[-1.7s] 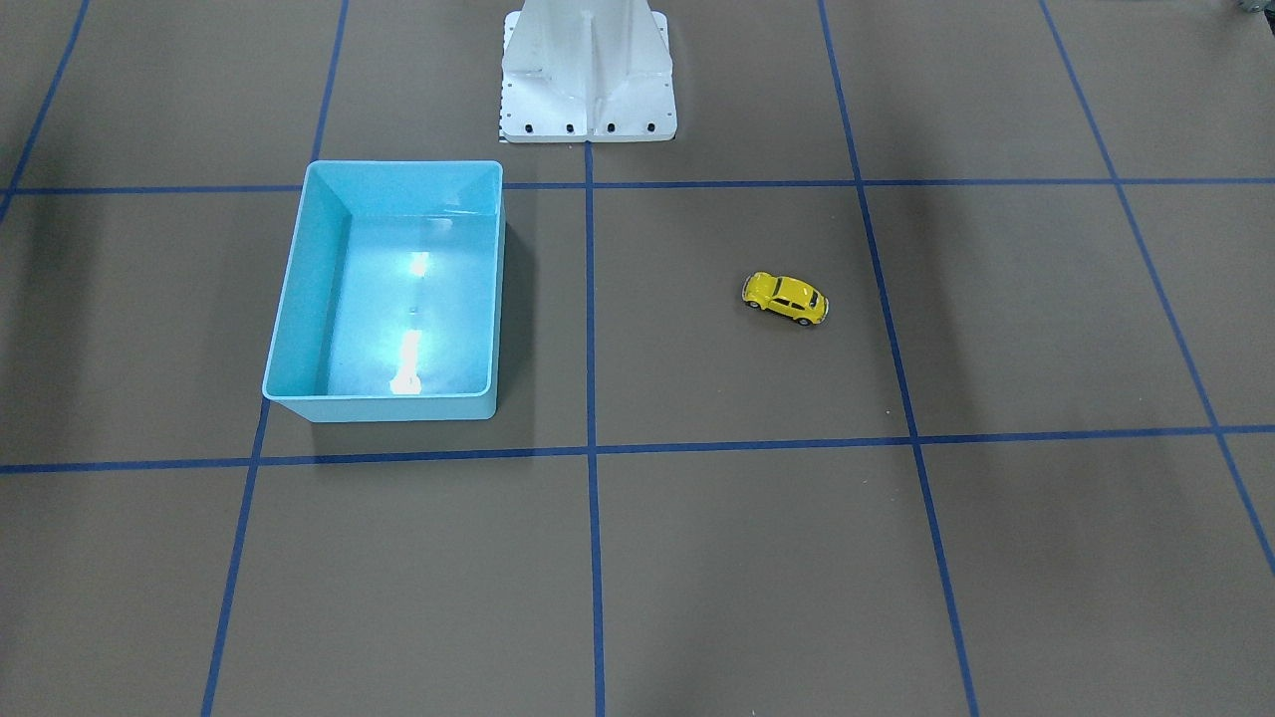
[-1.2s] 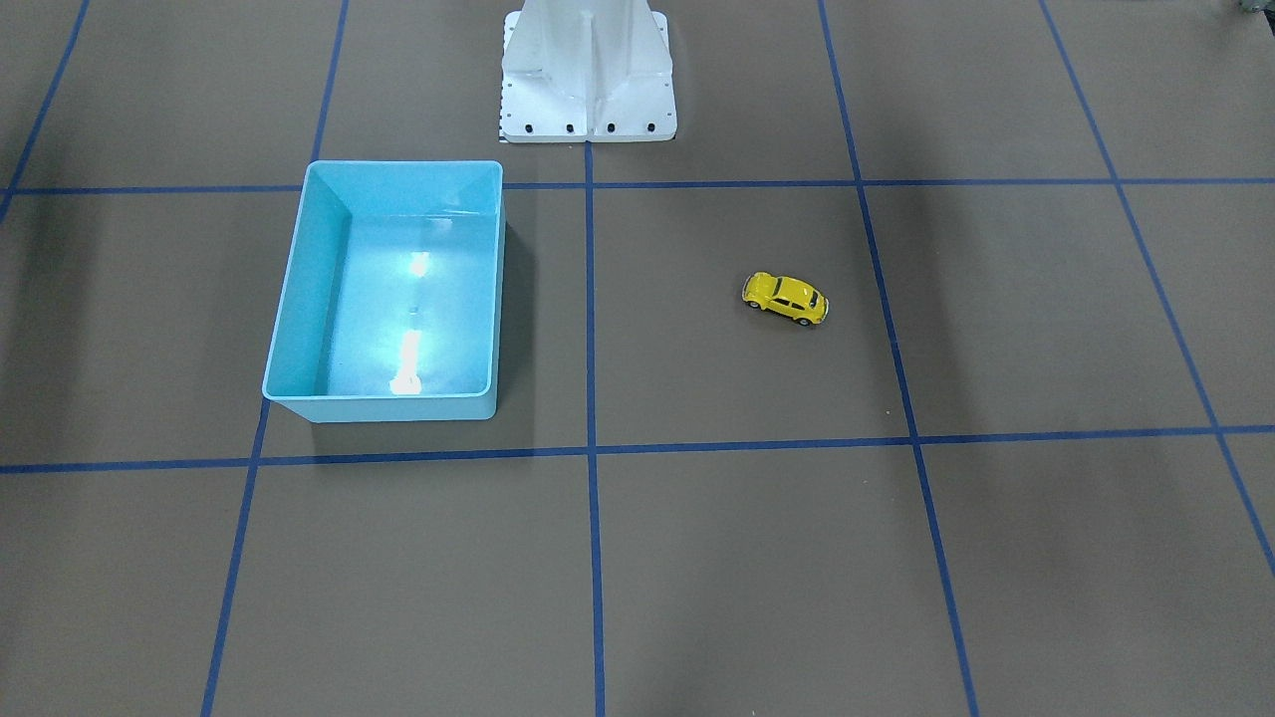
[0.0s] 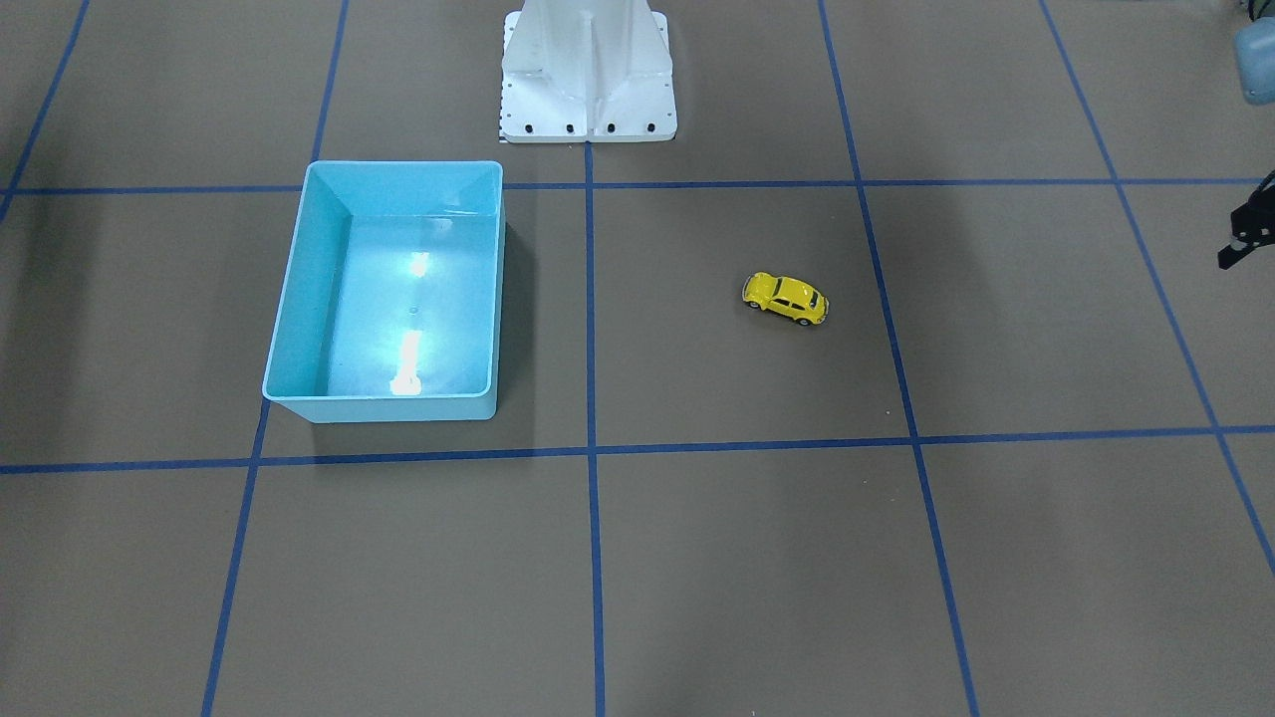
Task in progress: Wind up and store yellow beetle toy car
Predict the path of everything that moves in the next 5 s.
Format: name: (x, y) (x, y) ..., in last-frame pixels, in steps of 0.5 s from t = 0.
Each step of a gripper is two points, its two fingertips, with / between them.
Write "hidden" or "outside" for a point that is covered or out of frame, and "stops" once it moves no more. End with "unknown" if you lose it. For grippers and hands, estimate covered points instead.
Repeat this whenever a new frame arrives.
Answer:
robot's left gripper: outside/(1223, 265) (1121, 316)/(1048, 275) (978, 331)/(920, 282) (899, 324)/(858, 269) (834, 325)/(826, 268) (785, 327)/(788, 270) (764, 302)/(769, 247) (764, 303)/(770, 250) (762, 306)/(770, 255) stops

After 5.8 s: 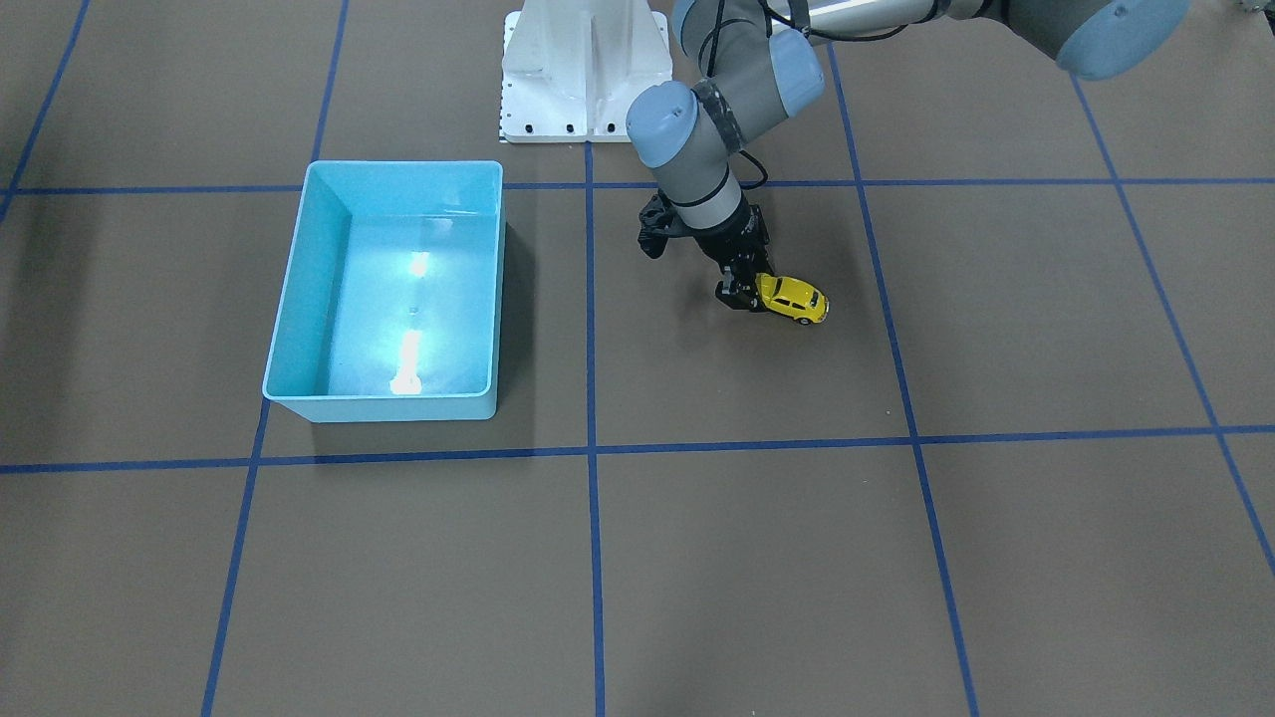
yellow beetle toy car: (785, 299) (820, 317) (854, 335) (871, 339) (873, 334) (867, 331) (858, 338) (855, 344) (871, 341) (884, 339) (883, 344)
robot's left gripper: (757, 314)/(768, 274) (758, 312)/(765, 283) (817, 351)/(818, 318) (853, 362)/(848, 327) (847, 348)/(842, 313) (846, 345)/(842, 311) (831, 358)/(828, 325) (828, 356)/(829, 323) (847, 346)/(847, 312) (865, 353)/(863, 320) (865, 361)/(863, 328)

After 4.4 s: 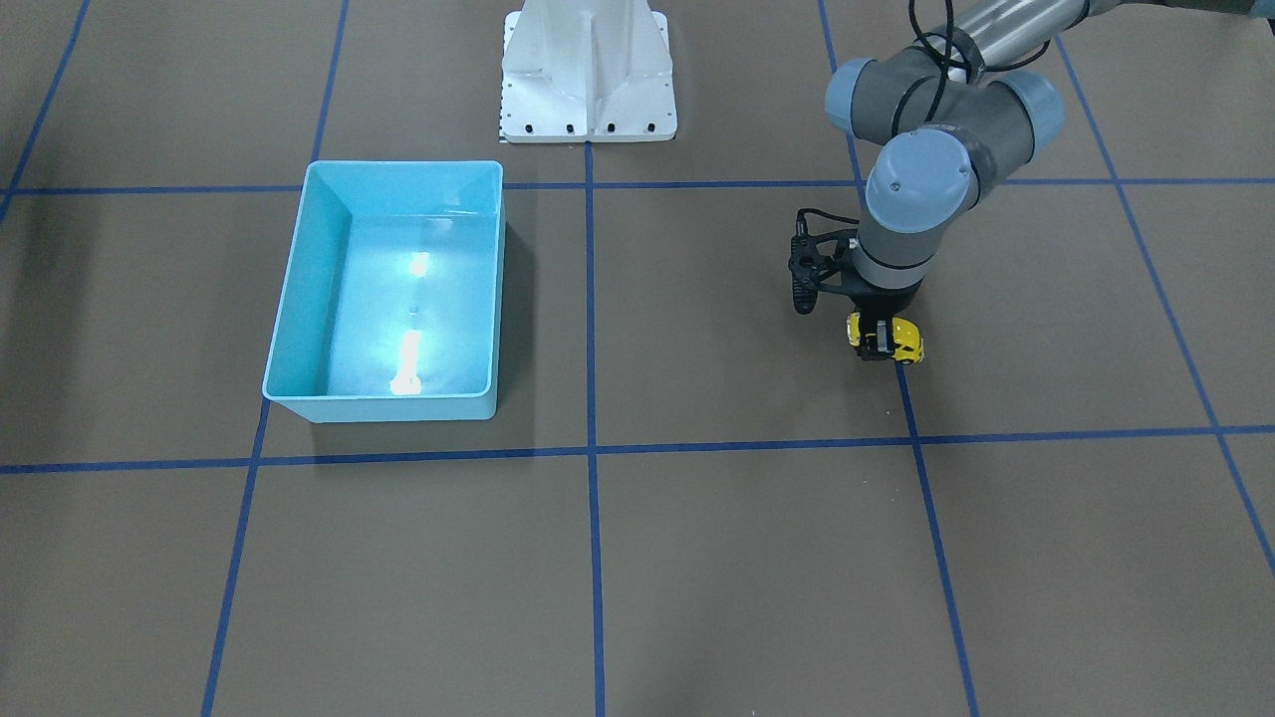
yellow beetle toy car: (884, 339) (883, 343) (882, 347) (881, 351) (882, 354) (883, 357) (883, 359) (885, 360) (895, 359) (906, 358) (917, 358)
robot's left gripper: (863, 352)/(861, 318) (866, 360)/(864, 327) (859, 364)/(858, 331) (861, 365)/(860, 332) (862, 370)/(860, 337) (861, 372)/(859, 339) (861, 374)/(860, 342) (864, 375)/(863, 342) (873, 374)/(871, 342) (880, 373)/(878, 341) (891, 373)/(888, 340)

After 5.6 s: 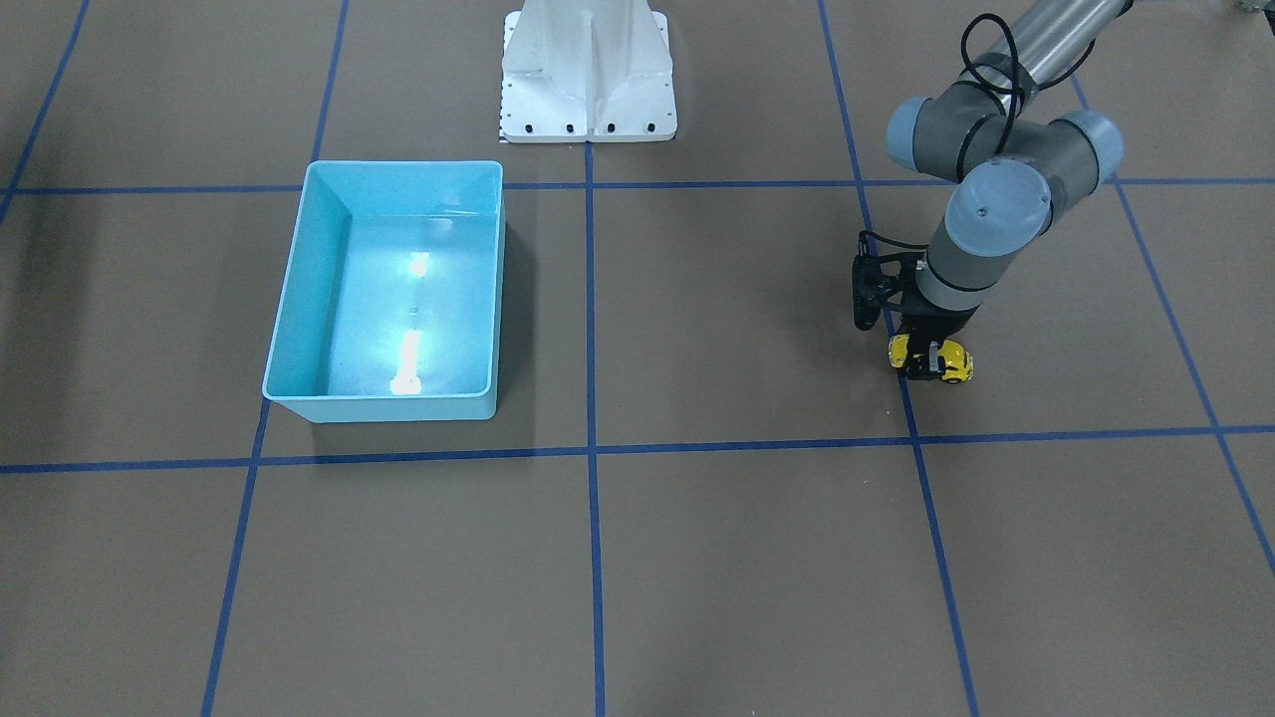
yellow beetle toy car: (930, 358) (936, 358) (942, 358) (951, 358) (958, 357) (966, 355) (968, 354) (971, 354) (974, 354) (963, 352) (933, 346)
robot's left gripper: (905, 374)/(903, 342) (913, 374)/(910, 342) (919, 375)/(916, 343) (928, 374)/(925, 342) (935, 372)/(933, 341) (939, 371)/(936, 340) (943, 373)/(940, 341) (945, 372)/(942, 341) (950, 371)/(947, 340) stops

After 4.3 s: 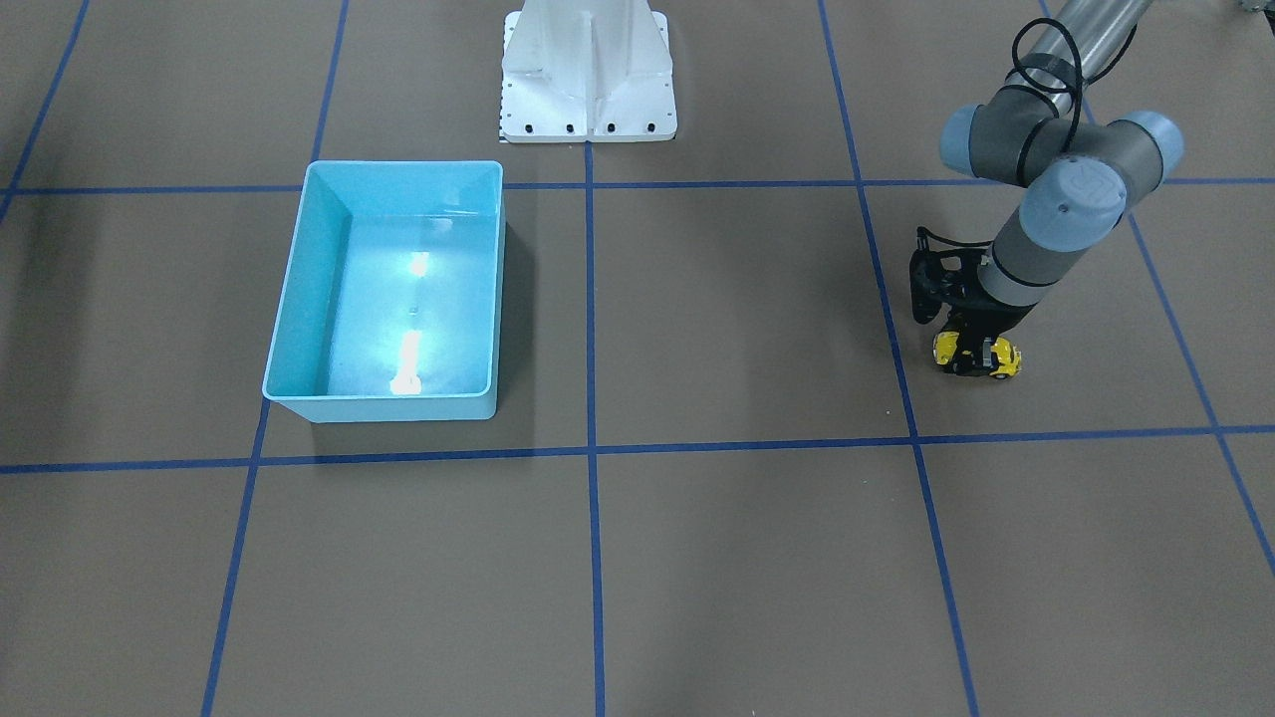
yellow beetle toy car: (976, 354) (946, 349) (915, 343) (854, 331) (726, 308) (598, 285) (552, 277) stops
robot's left gripper: (953, 370)/(951, 339) (955, 370)/(952, 339) (964, 382)/(958, 326) (965, 383)/(959, 325) (1007, 394)/(992, 335) (1111, 383)/(1054, 330) (1225, 364)/(1146, 330) outside/(1268, 274) outside stops
robot's right gripper: outside outside outside outside outside outside outside outside (93, 243)/outside (359, 188)/(281, 248) (506, 150)/(468, 216)

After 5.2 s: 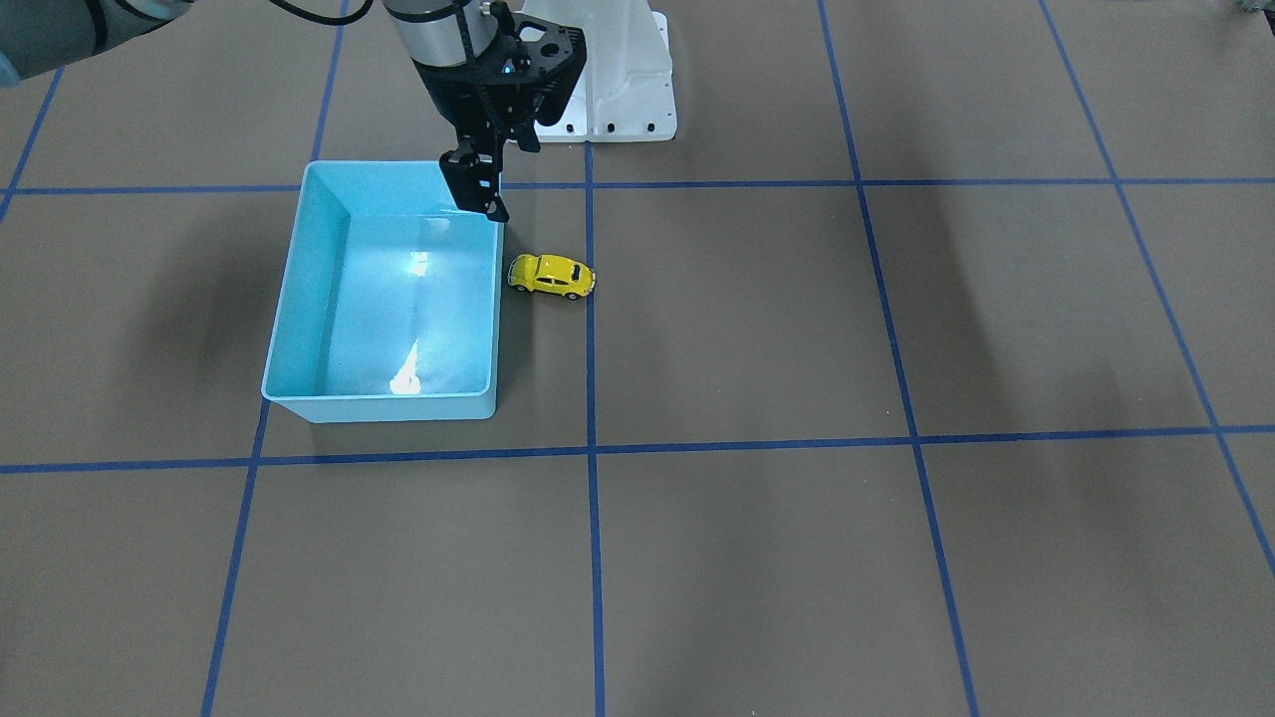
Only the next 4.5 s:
yellow beetle toy car: (552, 277) (552, 277) (552, 277) (552, 277) (552, 277) (572, 272) (590, 265) (590, 245) (471, 239) (404, 282)
robot's right gripper: (540, 154)/(512, 217) (559, 174)/(545, 232) (558, 212)/(549, 267) (565, 241)/(557, 295) (563, 249)/(554, 302) (566, 263)/(561, 294) (599, 251)/(596, 277) (611, 226)/(606, 258) (435, 221)/(430, 254) (401, 257)/(400, 287)

